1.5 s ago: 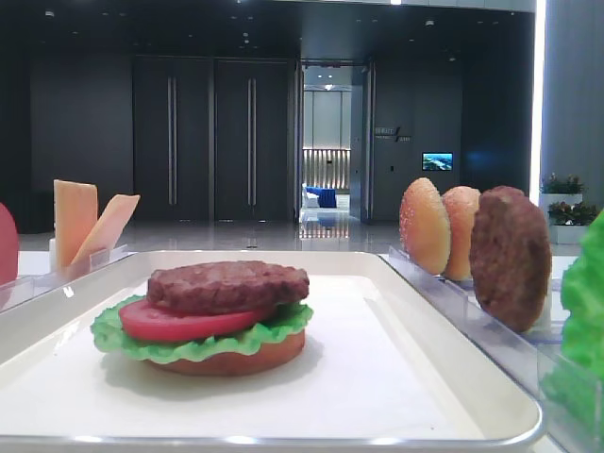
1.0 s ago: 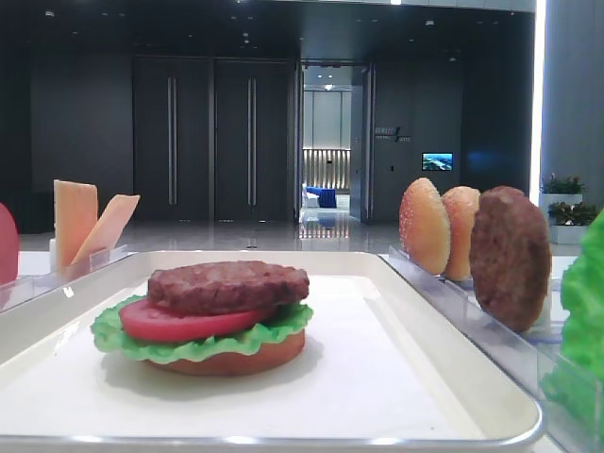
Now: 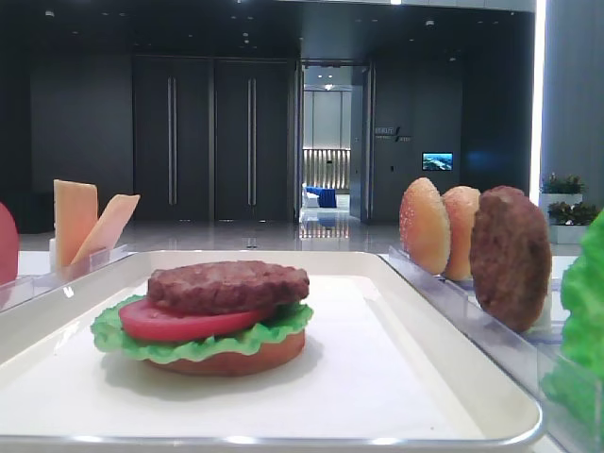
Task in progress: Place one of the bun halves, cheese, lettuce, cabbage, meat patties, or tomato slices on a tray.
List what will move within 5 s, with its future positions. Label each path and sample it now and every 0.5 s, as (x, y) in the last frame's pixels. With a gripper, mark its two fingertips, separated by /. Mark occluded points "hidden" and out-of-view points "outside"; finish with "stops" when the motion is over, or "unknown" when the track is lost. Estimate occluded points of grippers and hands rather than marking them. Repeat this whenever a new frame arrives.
orange cheese slice: (103, 236) (103, 236) (103, 236) (103, 236) (103, 236) (103, 236) (102, 236) (110, 225) (129, 189) (138, 135) (139, 114)
robot's left gripper: outside outside (6, 101)/(54, 96) (91, 106)/(140, 104) (105, 123)/(156, 123) (112, 185)/(163, 186) (98, 205)/(148, 209) (122, 208)/(125, 208) (141, 122)/(144, 121) (147, 110)/(150, 109) (55, 60)/(58, 60)

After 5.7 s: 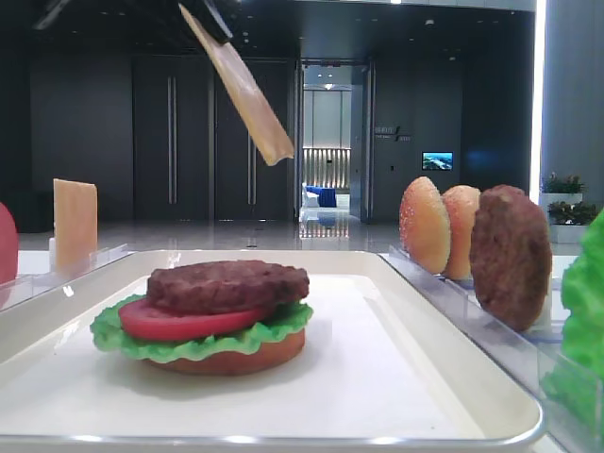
orange cheese slice: (240, 87) (227, 151) (242, 182) (248, 205) (244, 210) (232, 227) (219, 244) (208, 260) (202, 273) stops
robot's left gripper: (237, 38)/(239, 36) (219, 103)/(222, 101) (255, 133)/(258, 131) (254, 156)/(257, 153) (247, 162)/(250, 160) (230, 176)/(243, 166) (199, 198)/(221, 183) (58, 234)/(101, 217) (96, 59)/(154, 30) outside outside

